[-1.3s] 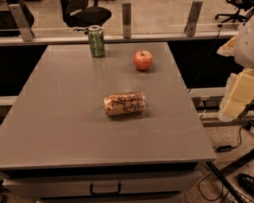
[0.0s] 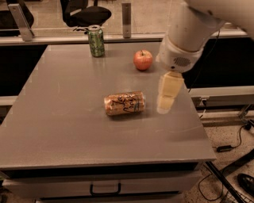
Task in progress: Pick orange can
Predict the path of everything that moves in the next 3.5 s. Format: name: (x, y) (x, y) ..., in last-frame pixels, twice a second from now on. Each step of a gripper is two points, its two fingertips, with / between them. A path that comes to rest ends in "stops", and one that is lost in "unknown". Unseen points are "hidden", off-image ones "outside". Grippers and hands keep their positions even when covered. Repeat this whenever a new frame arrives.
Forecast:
orange can: (125, 103) (125, 103) (125, 103) (124, 103) (124, 102) (123, 90) (120, 76) (117, 67)
robot gripper: (162, 111)/(158, 61) (144, 116)/(142, 72) (134, 120)/(133, 81) (128, 121)/(128, 89) (126, 115)/(125, 96) (126, 102)/(124, 83) (123, 88)/(122, 70) (121, 79)/(119, 60)

